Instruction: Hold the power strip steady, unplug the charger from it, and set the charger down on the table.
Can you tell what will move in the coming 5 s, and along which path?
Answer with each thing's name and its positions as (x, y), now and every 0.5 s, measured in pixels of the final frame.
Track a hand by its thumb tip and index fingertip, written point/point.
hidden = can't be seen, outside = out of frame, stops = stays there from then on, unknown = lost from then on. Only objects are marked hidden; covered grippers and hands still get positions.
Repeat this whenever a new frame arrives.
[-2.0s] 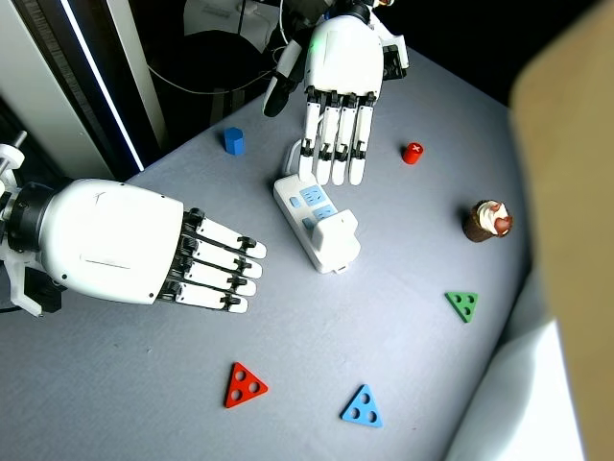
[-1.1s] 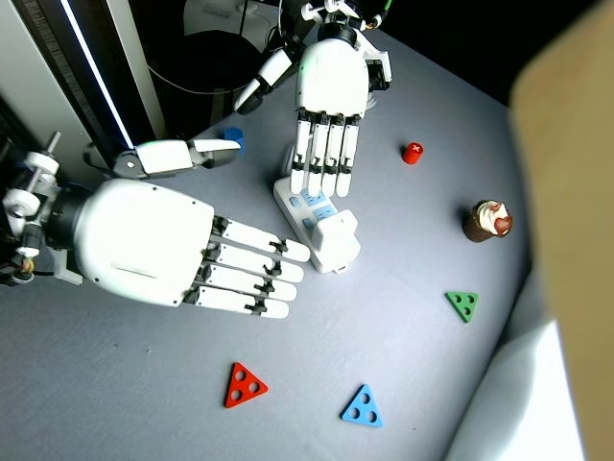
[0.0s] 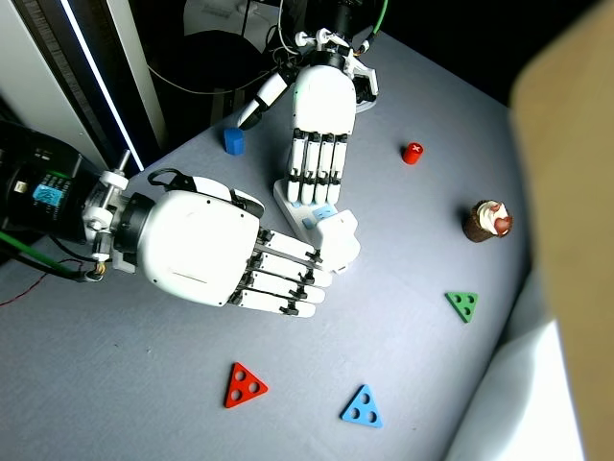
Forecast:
left robot hand: (263, 210)/(334, 261) (277, 211)/(343, 250) (289, 205)/(351, 246) (297, 207)/(358, 249) (303, 215)/(364, 258) (319, 208)/(381, 255) (321, 208)/(381, 254) (322, 211)/(381, 257) (326, 211)/(383, 255) stops

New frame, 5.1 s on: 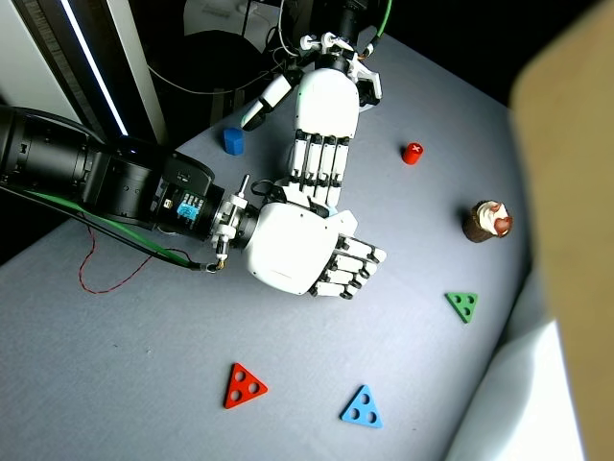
white charger: (336, 231) (337, 233) (337, 237) (338, 242) (332, 248) (298, 263) (266, 282) (254, 294) (248, 308) (245, 313) (245, 313)
left robot hand: (329, 214)/(385, 256) (328, 221)/(355, 249) (327, 225)/(356, 252) (325, 229)/(358, 255) (318, 235)/(352, 260) (287, 249)/(319, 275) (256, 270)/(284, 292) (246, 281)/(274, 307) (249, 282)/(305, 330) (256, 282)/(323, 351) (267, 254)/(343, 330)

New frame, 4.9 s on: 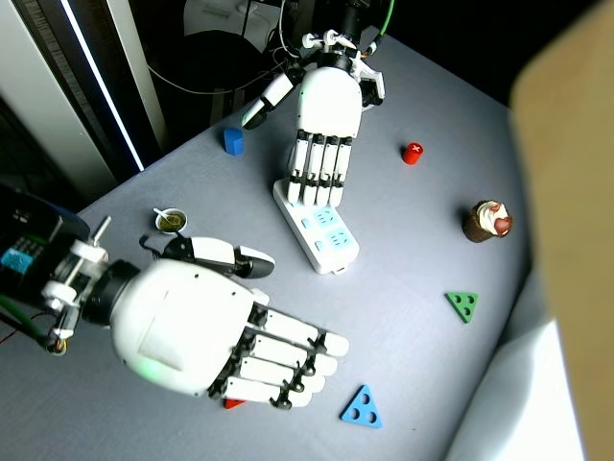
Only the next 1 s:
left robot hand: (273, 265)/(347, 347) (241, 209)/(326, 262) (212, 206)/(300, 257)
right robot hand: (245, 128)/(293, 203) (261, 121)/(322, 198) (269, 109)/(345, 190)

